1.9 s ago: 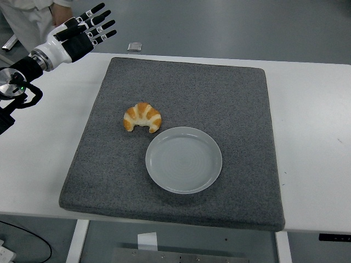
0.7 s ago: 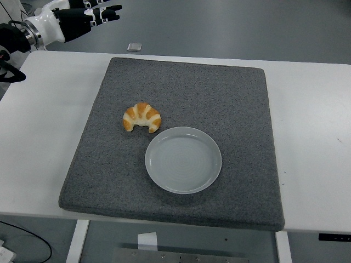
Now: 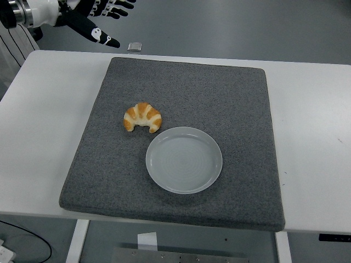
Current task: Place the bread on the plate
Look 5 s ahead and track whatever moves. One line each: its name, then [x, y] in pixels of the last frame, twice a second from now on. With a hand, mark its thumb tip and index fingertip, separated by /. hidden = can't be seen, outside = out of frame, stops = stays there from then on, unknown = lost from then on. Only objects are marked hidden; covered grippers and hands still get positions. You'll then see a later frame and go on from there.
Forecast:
black and white robot hand: [119, 45]/[135, 1] [121, 51]/[146, 7] [133, 78]/[157, 40] [133, 106]/[159, 71] [133, 127]/[157, 95] [133, 129]/[156, 97] [136, 131]/[158, 100] [139, 133]/[161, 103] [141, 135]/[162, 108] [142, 132]/[160, 112] [142, 128]/[157, 112]

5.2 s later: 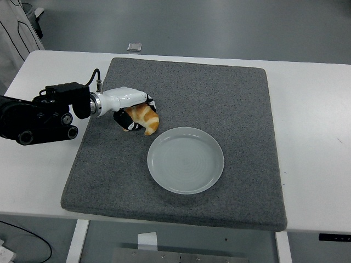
croissant: [141, 117] [137, 90] [139, 57] [145, 35] [164, 34] [193, 51] [201, 75] [198, 116] [189, 139] [183, 155] [182, 155]
black and white robot hand: [142, 127]/[156, 112] [138, 100]/[153, 84] [139, 68]/[156, 51] [147, 49]/[165, 29] [165, 48]/[186, 28] [193, 65]/[218, 45] [201, 88]/[226, 71] [196, 127]/[221, 115] [187, 149]/[209, 138] [181, 164]/[202, 154] [181, 164]/[201, 154]

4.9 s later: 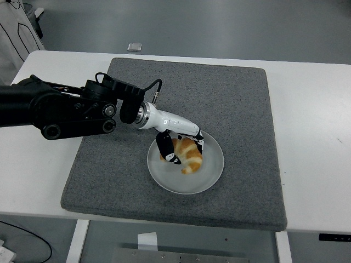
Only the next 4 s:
black and white robot hand: [181, 163]/[201, 153] [179, 164]/[199, 155] [177, 167]/[201, 156] [172, 163]/[210, 140] [165, 116]/[195, 80] [151, 82]/[169, 39] [129, 40]/[132, 6] [112, 26]/[107, 4] [114, 25]/[107, 7]

